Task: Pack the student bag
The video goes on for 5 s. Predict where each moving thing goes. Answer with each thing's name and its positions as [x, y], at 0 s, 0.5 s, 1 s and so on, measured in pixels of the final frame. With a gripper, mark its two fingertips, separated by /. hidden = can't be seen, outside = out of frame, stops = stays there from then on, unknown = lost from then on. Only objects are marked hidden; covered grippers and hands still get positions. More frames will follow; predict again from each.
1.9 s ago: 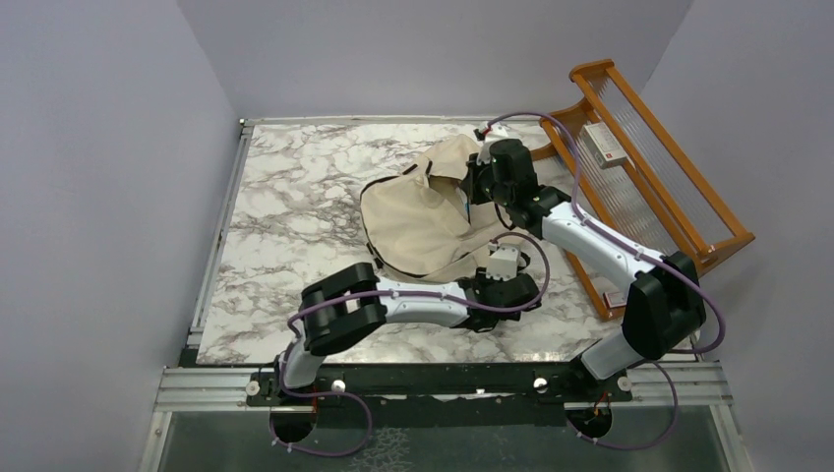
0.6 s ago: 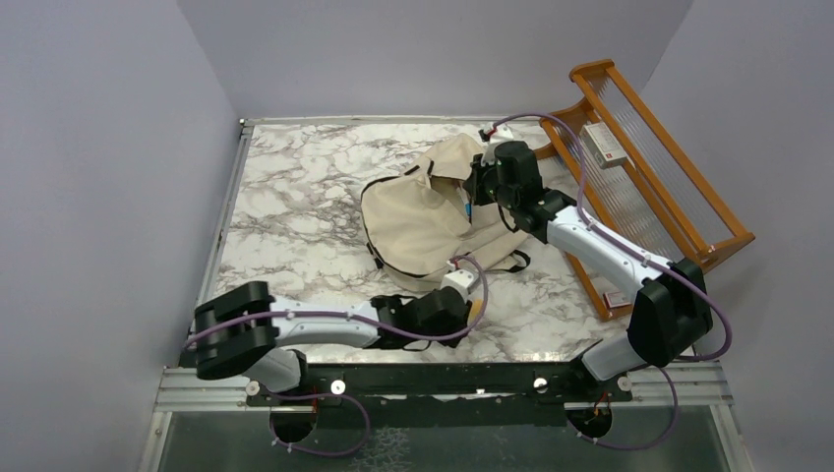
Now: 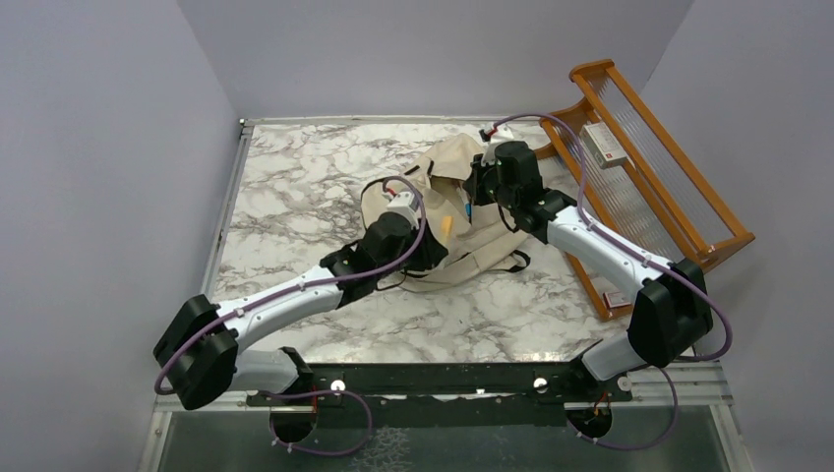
beige backpack: [440, 214] [440, 214] [443, 215] [444, 216] [444, 216] [444, 216] [444, 217] [445, 221] [447, 229] [450, 235] [450, 237]
yellow-orange highlighter: [447, 231] [448, 202] [455, 206] [454, 203] [453, 201] hidden hidden hidden hidden hidden hidden
robot's left gripper: [440, 251]/[447, 251] [445, 219]/[450, 218] [459, 193]/[470, 189] [444, 199]/[462, 196] [424, 197]/[444, 192] [411, 200]/[430, 197] [416, 200]/[417, 200] [428, 195]/[428, 195] [427, 195]/[429, 195] [415, 197]/[422, 198] [392, 215]/[400, 214]
robot's right gripper: [464, 184]/[464, 184] [462, 189]/[462, 189] [459, 193]/[459, 193] [459, 194]/[459, 194] [460, 195]/[460, 195] [459, 196]/[459, 196] [458, 197]/[458, 197] [451, 228]/[454, 227] [445, 200]/[457, 194] [423, 159]/[439, 157] [415, 171]/[430, 171]

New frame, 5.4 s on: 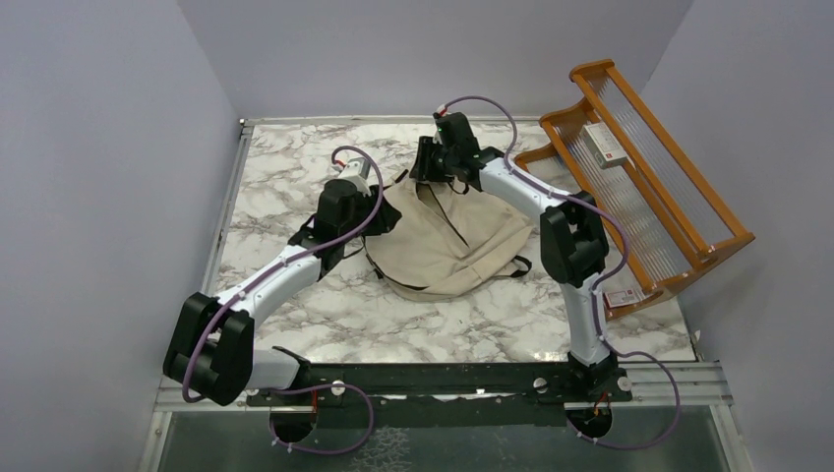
robot's left gripper: [391, 214]/[400, 213] [389, 217]/[398, 216] [387, 219]/[395, 218] [383, 217]/[396, 214] [393, 183]/[410, 176] [399, 190]/[415, 181] [415, 185]/[423, 180] [429, 184]/[429, 184] [428, 177]/[428, 177] [428, 174]/[428, 174] [411, 178]/[427, 173]
robot's right gripper: [410, 177]/[423, 177] [411, 178]/[413, 178] [413, 174]/[413, 174] [420, 176]/[420, 176] [421, 194]/[421, 194] [422, 197]/[422, 197] [421, 196]/[421, 196] [421, 195]/[421, 195] [416, 191]/[425, 184] [417, 186]/[425, 181] [420, 188]/[420, 188]

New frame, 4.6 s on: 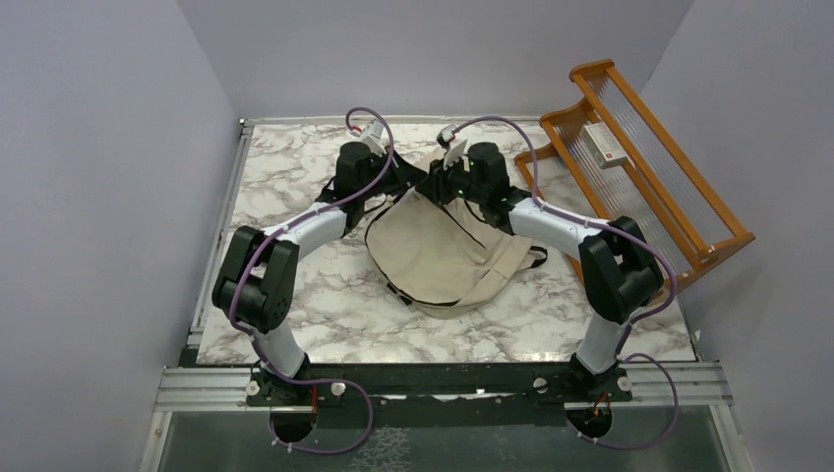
beige backpack: [450, 237] [450, 237] [451, 239] [451, 250] [451, 254] [451, 254] [451, 254] [450, 254] [445, 253] [439, 252] [438, 252]
robot's left gripper: [427, 174]/[427, 174] [404, 179]/[421, 175] [377, 196]/[396, 209] [402, 215]/[408, 234] [411, 224]/[416, 239] [406, 213]/[412, 228] [410, 214]/[415, 229] [415, 222]/[415, 222] [411, 222]/[411, 222] [397, 218]/[397, 218] [391, 217]/[391, 217]
robot's right gripper: [418, 185]/[423, 182] [421, 188]/[421, 188] [417, 201]/[417, 201] [413, 216]/[413, 216] [414, 217]/[414, 217] [414, 219]/[414, 219] [414, 220]/[414, 220] [420, 219]/[420, 219] [441, 219]/[441, 219] [472, 223]/[472, 223] [492, 229]/[492, 229]

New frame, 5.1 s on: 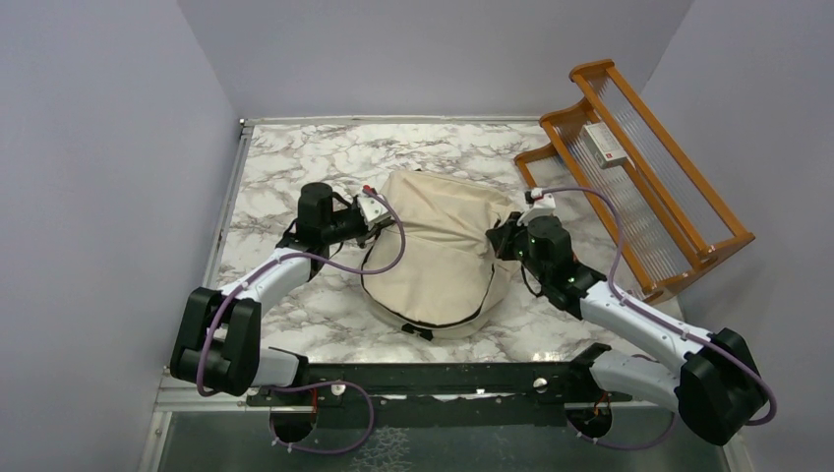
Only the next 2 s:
robot's left gripper: [391, 218]/[391, 218] [389, 218]/[389, 218] [364, 188]/[378, 202] [312, 195]/[349, 197] [290, 232]/[326, 222]
robot's right gripper: [494, 230]/[494, 230] [494, 239]/[494, 239] [499, 231]/[514, 232] [506, 215]/[539, 215] [516, 239]/[550, 237]

